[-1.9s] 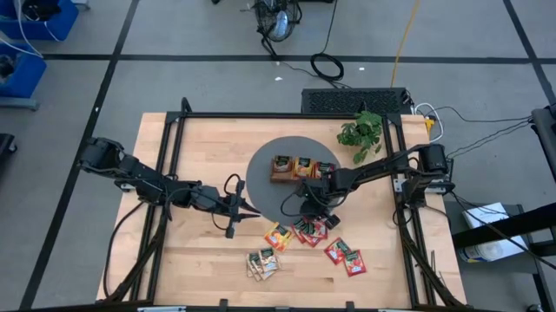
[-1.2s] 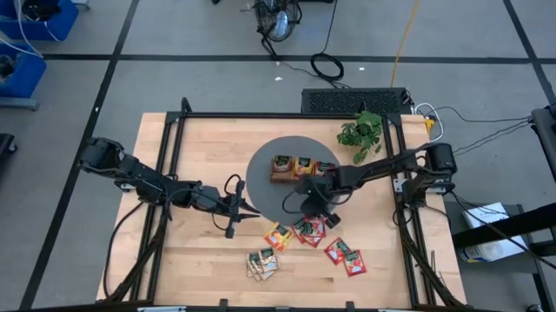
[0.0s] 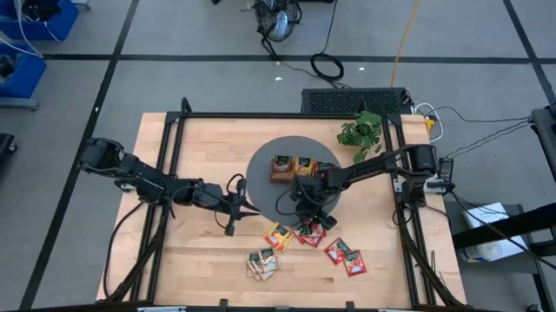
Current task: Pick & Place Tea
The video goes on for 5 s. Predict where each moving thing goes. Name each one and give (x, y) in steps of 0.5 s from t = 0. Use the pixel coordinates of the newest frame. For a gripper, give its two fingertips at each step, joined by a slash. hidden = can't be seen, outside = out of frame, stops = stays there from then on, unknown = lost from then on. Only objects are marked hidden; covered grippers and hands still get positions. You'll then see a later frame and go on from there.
red tea packet: (312, 236) (312, 236) (312, 237) (312, 237) (312, 237) (312, 237) (312, 237) (304, 237) stops
robot's left gripper: (261, 212)/(261, 215) (261, 212)/(261, 215) (261, 212)/(261, 215) (261, 212)/(261, 215) (262, 213)/(261, 216) (289, 243)/(288, 245) (313, 248)/(313, 250) (306, 231)/(307, 233) (295, 214)/(297, 222) stops
robot's right gripper: (306, 227)/(301, 222) (308, 227)/(302, 221) (308, 228)/(303, 222) (312, 228)/(306, 223) (309, 223)/(305, 219) (324, 232)/(324, 232) (328, 239)/(328, 239) (316, 236)/(316, 236) (309, 235)/(309, 235) (317, 243)/(317, 243) (317, 236)/(317, 236)

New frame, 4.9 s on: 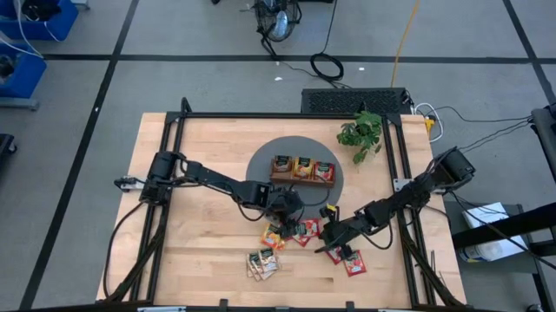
red tea packet: (310, 227) (309, 225) (308, 224) (307, 224) (302, 223) (298, 219) hidden hidden hidden (307, 219) (314, 227)
robot's left gripper: (295, 212)/(298, 224) (297, 212)/(300, 224) (298, 214)/(301, 226) (301, 215)/(303, 226) (302, 219)/(302, 219) (299, 219)/(299, 219) (305, 217)/(305, 217) (306, 216)/(306, 216) (305, 215)/(305, 216) (288, 216)/(286, 228) (296, 221)/(295, 236)
robot's right gripper: (317, 238)/(317, 238) (317, 233)/(317, 233) (316, 232)/(316, 232) (315, 232)/(315, 232) (312, 230)/(312, 230) (309, 228)/(308, 221) (308, 228)/(307, 215) (305, 217)/(304, 212) (304, 215)/(304, 214) (304, 216)/(304, 215) (329, 224)/(329, 223)

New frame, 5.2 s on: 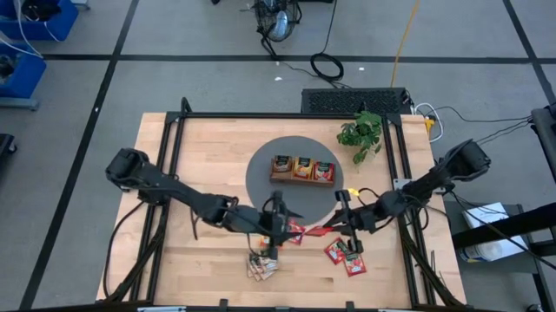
red tea packet: (319, 231) (317, 228) (315, 225) (313, 222) (308, 218) (308, 215) (310, 211) (310, 212) (313, 204) (321, 185) (324, 172)
robot's left gripper: (305, 218)/(303, 234) (306, 224)/(304, 237) (306, 227)/(306, 228) (305, 224)/(305, 224) (300, 219)/(300, 219) (301, 213)/(301, 213) (300, 214)/(300, 214) (301, 212)/(301, 213) (292, 213)/(291, 218) (280, 232)/(280, 232) (257, 211)/(257, 211)
robot's right gripper: (324, 228)/(324, 228) (319, 223)/(319, 222) (318, 223)/(318, 222) (315, 218)/(314, 212) (321, 212)/(321, 201) (317, 219)/(317, 207) (306, 213)/(307, 203) (307, 214)/(307, 214) (308, 204)/(308, 204) (322, 180)/(322, 180) (323, 166)/(323, 166)

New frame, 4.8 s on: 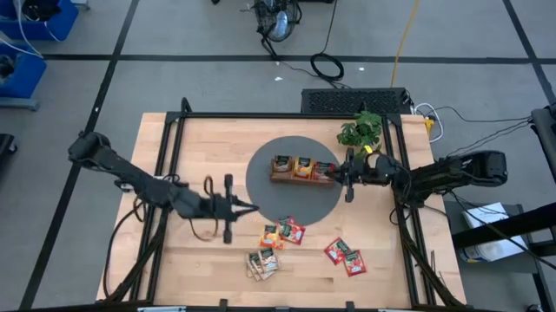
robot's left gripper: (262, 210)/(262, 211) (253, 207)/(253, 208) (253, 209)/(253, 210) (253, 209)/(253, 210) (253, 209)/(253, 210) (253, 210)/(253, 212) (257, 224)/(257, 227) (262, 229)/(262, 231) (261, 226)/(261, 228) (261, 220)/(262, 222) (259, 218)/(261, 225)
robot's right gripper: (323, 171)/(323, 171) (325, 162)/(325, 162) (324, 165)/(324, 165) (323, 164)/(323, 163) (322, 168)/(324, 164) (322, 167)/(324, 158) (310, 223)/(308, 213) (275, 238)/(275, 236) (271, 243)/(271, 243) (274, 239)/(274, 239) (276, 239)/(276, 239)

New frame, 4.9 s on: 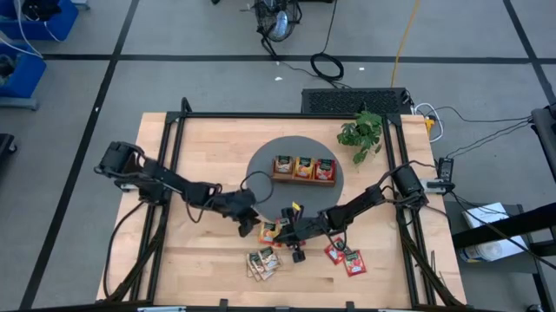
yellow tea packet: (269, 233) (269, 232) (269, 232) (268, 230) (267, 229) (263, 223) (264, 218) (274, 222) (277, 220) stops
robot's left gripper: (259, 217)/(261, 223) (257, 217)/(259, 223) (268, 228)/(269, 234) (259, 224)/(260, 229) (261, 228)/(261, 228) (260, 219)/(260, 219) (263, 215)/(263, 215) (274, 222)/(274, 222) (275, 220)/(275, 220) stops
robot's right gripper: (275, 239)/(275, 239) (275, 238)/(275, 238) (275, 235)/(275, 235) (276, 235)/(276, 235) (276, 235)/(276, 235) (278, 242)/(275, 234) (290, 221)/(291, 210) (291, 220)/(291, 209) (290, 222)/(290, 212) (285, 221)/(285, 210) (280, 222)/(279, 214)

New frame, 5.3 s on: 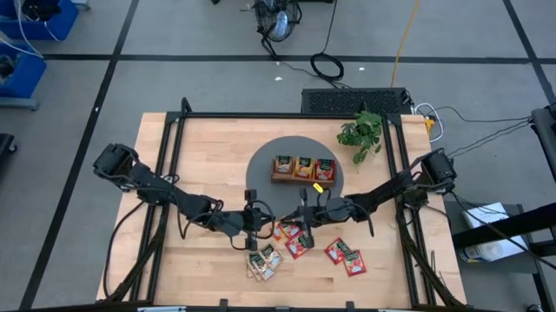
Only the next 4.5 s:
yellow tea packet: (280, 219) (289, 202) (299, 185) (303, 172) stops
robot's left gripper: (276, 217)/(276, 217) (276, 214)/(277, 219) (273, 221)/(272, 231) (273, 215)/(273, 225) (273, 214)/(273, 224) (273, 213)/(274, 223) (272, 213)/(273, 223) (271, 215)/(271, 225) (272, 224)/(271, 234) (271, 229)/(270, 238)
robot's right gripper: (280, 222)/(280, 221) (282, 215)/(282, 215) (300, 187)/(300, 187) (305, 165)/(305, 165) (304, 163)/(304, 163) (304, 165)/(304, 164) (304, 164)/(307, 157) (304, 206)/(303, 196) (298, 245)/(296, 241) (279, 248)/(279, 248)

